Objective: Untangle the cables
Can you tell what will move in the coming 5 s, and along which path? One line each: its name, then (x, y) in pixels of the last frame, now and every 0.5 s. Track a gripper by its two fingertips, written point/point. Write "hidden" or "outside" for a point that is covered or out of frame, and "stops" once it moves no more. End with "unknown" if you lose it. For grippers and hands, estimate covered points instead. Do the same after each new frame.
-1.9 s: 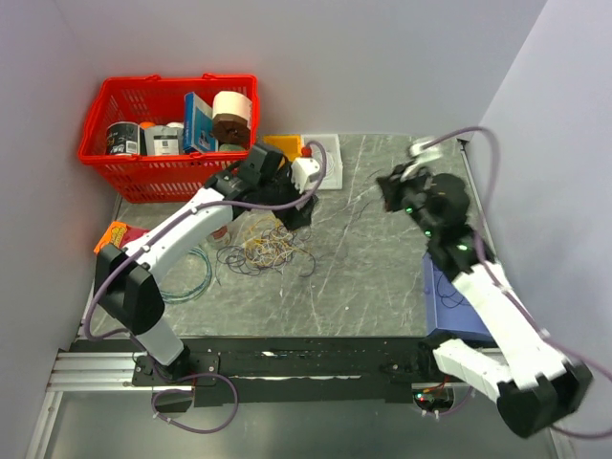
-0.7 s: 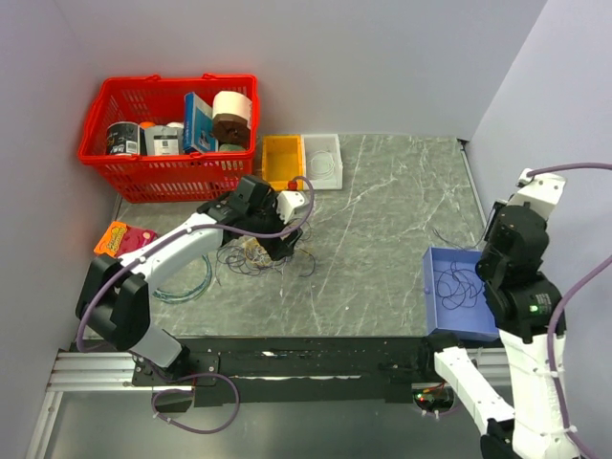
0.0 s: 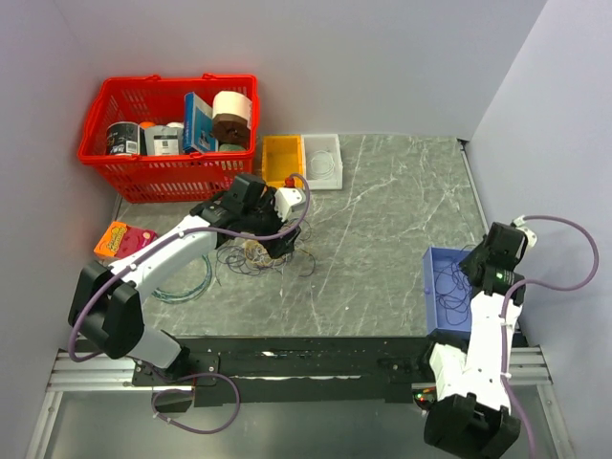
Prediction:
thin purple cable: (281, 251) (281, 251) (281, 251) (281, 251) (281, 251) (281, 251) (283, 246) (290, 232) (332, 180) (403, 146) (454, 150)
thin purple cable: (249, 259) (249, 259) (249, 259) (249, 259) (249, 259) (249, 259) (249, 259) (249, 259) (254, 261) (281, 264) (304, 270)
thin yellow cable: (274, 251) (274, 251) (274, 251) (274, 251) (274, 251) (274, 251) (275, 250) (278, 244) (287, 251) (296, 248) (308, 248)
thin yellow cable: (263, 251) (263, 251) (263, 251) (263, 251) (263, 251) (263, 251) (264, 251) (265, 251) (273, 249) stops
thin white cable: (268, 254) (268, 254) (268, 254) (268, 254) (268, 254) (268, 254) (269, 254) (271, 252) (279, 256) (285, 252) (295, 251)
robot's left gripper: (279, 224)/(294, 249) (276, 222)/(292, 247) (250, 221)/(269, 239) (239, 220)/(259, 239) (238, 221)/(259, 239) (239, 223)/(259, 240) (252, 223)/(273, 239) (261, 228)/(273, 237) (261, 237)/(268, 243) (255, 238)/(263, 245) (252, 226)/(267, 239)
robot's right gripper: (471, 266)/(471, 266) (464, 251)/(487, 279) (369, 218)/(398, 216) (300, 222)/(313, 213) (302, 226)/(312, 222) (303, 227)/(311, 225) (307, 227)/(307, 227) (321, 167)/(321, 167) (389, 80)/(389, 80) (525, 23)/(525, 23) outside

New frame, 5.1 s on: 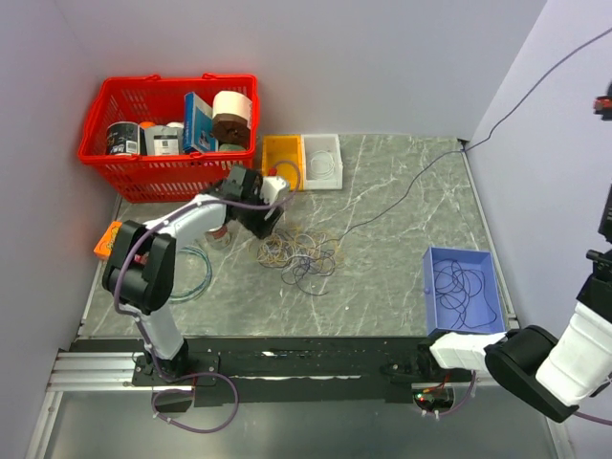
thin purple cable: (461, 151) (405, 132) (418, 122) (417, 90) (358, 156) (394, 215) (436, 249) (447, 290) stops
robot's left gripper: (256, 217)/(272, 233) (334, 214)/(337, 245) (340, 246)/(340, 248) (326, 125)/(326, 125) (322, 173)/(322, 173) (355, 212)/(355, 212) (436, 261)/(436, 261) (455, 283)/(455, 283) stops
robot's right gripper: outside outside outside (502, 23)/(502, 23) (364, 152)/(364, 152) (432, 192)/(432, 192) (477, 250)/(477, 250) (483, 276)/(483, 276) (483, 258)/(505, 292) (470, 249)/(489, 269) (455, 250)/(471, 266)

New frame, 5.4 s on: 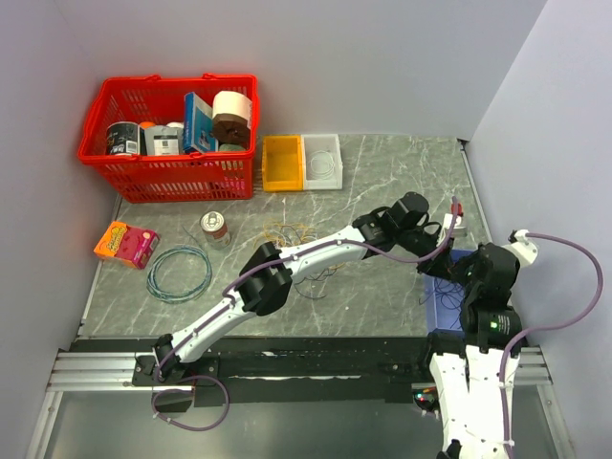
thin purple cable: (447, 291) (447, 285) (447, 283) (445, 281) (439, 278) (438, 278) (436, 279) (436, 279) (440, 280) (449, 282) (452, 286)
robot's left gripper: (456, 284)/(456, 284) (427, 262)/(432, 286) (378, 199)/(388, 229) (314, 203)/(327, 230) (285, 201)/(301, 225) (274, 211)/(292, 232) (270, 219)/(287, 238) (263, 214)/(280, 231) (263, 212)/(280, 229) (263, 205)/(280, 224) (261, 202)/(277, 223)
robot's right gripper: (463, 257)/(463, 257) (481, 262)/(481, 262) (484, 263)/(484, 263) (468, 256)/(496, 282) (431, 209)/(469, 221) (398, 235)/(430, 235) (397, 278)/(419, 256) (407, 282)/(417, 267) (412, 271)/(412, 271) (452, 256)/(452, 256) (445, 285)/(468, 280)

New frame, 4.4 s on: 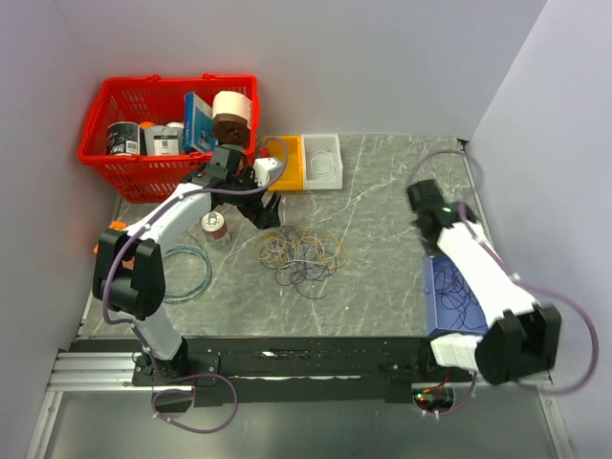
thin yellow cable: (314, 249) (314, 249) (314, 249) (314, 249) (314, 249) (314, 249) (314, 249) (314, 249) (301, 216) (281, 153) (256, 145)
thin yellow cable: (278, 249) (278, 249) (278, 249) (278, 249) (278, 249) (278, 249) (278, 249) (278, 249) (283, 246) (291, 241) (288, 239)
robot's left gripper: (263, 206)/(280, 224) (261, 203)/(277, 224) (261, 205)/(277, 226) (258, 215)/(275, 232) (243, 216)/(263, 231) (251, 213)/(268, 226) (292, 217)/(302, 234) (300, 229)/(300, 229) (310, 172)/(310, 172) (234, 51)/(234, 51) (225, 28)/(225, 28)
robot's right gripper: (446, 252)/(446, 252) (448, 285)/(463, 281) (443, 252)/(481, 246) (337, 222)/(366, 210) (293, 224)/(306, 209) (298, 235)/(313, 219) (316, 239)/(335, 225) (319, 240)/(339, 228) (300, 233)/(319, 226) (299, 242)/(318, 239) (305, 253)/(325, 247)

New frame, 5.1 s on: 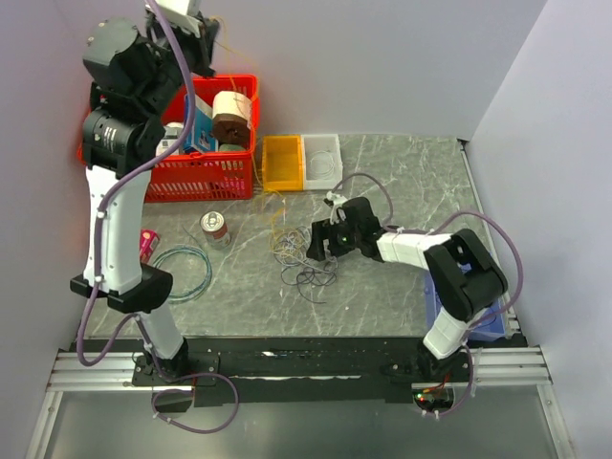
thin purple cable: (309, 278) (310, 279) (312, 281) (315, 284) (317, 285) stops
thin yellow cable: (252, 143) (215, 121) (178, 101) (142, 81) (146, 70) (219, 73) (265, 97) (276, 130) (280, 144) (282, 159) (282, 156)
thin yellow cable: (288, 239) (286, 241) (288, 244) (290, 248) (294, 251) (299, 253) (303, 253) stops
thin white cable: (303, 253) (306, 254) (309, 257) (311, 259) (313, 260) stops
robot's left gripper: (216, 20)/(216, 20) (179, 6)/(179, 6) (181, 13)/(181, 13) outside outside outside (243, 12)/(243, 12) (277, 50)/(277, 50) (274, 64)/(274, 64) (285, 117)/(285, 117) (293, 102)/(293, 102)
robot's right gripper: (307, 254)/(327, 248) (274, 210)/(294, 189) (250, 219)/(265, 202) (268, 221)/(268, 221) (298, 252)/(298, 252) (300, 236)/(300, 236) (310, 241)/(310, 241) (316, 248)/(316, 248) stops

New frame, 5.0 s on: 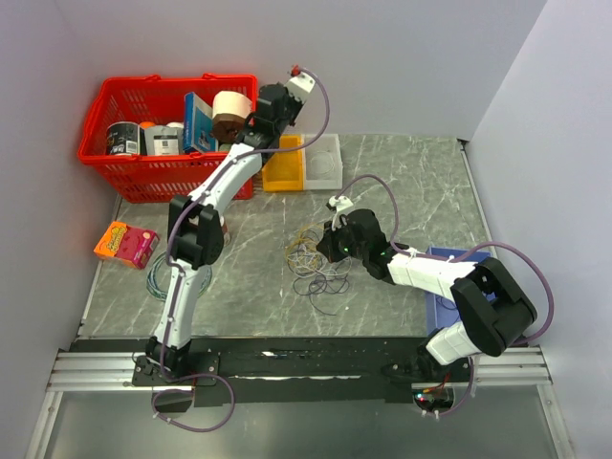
thin yellow cable: (304, 249) (304, 249) (304, 249) (304, 249) (304, 249) (304, 250) (304, 253) (304, 253) (299, 192) (289, 87) (273, 105)
robot's left gripper: (294, 99)/(294, 99) (300, 87)/(300, 87) (293, 99)/(293, 99) (285, 123)/(288, 125) (281, 126)/(300, 139) (298, 159)/(307, 183) (308, 232)/(307, 254) (316, 235)/(316, 238) (323, 187)/(323, 187) (257, 26)/(257, 26) (272, 28)/(272, 28)
robot's right gripper: (317, 247)/(317, 247) (318, 247)/(318, 247) (319, 249)/(319, 249) (321, 251)/(321, 251) (321, 250)/(321, 250) (319, 248)/(319, 248) (318, 254)/(318, 254) (318, 253)/(318, 253) (311, 259)/(333, 243) (312, 267)/(334, 254) (312, 266)/(334, 255)

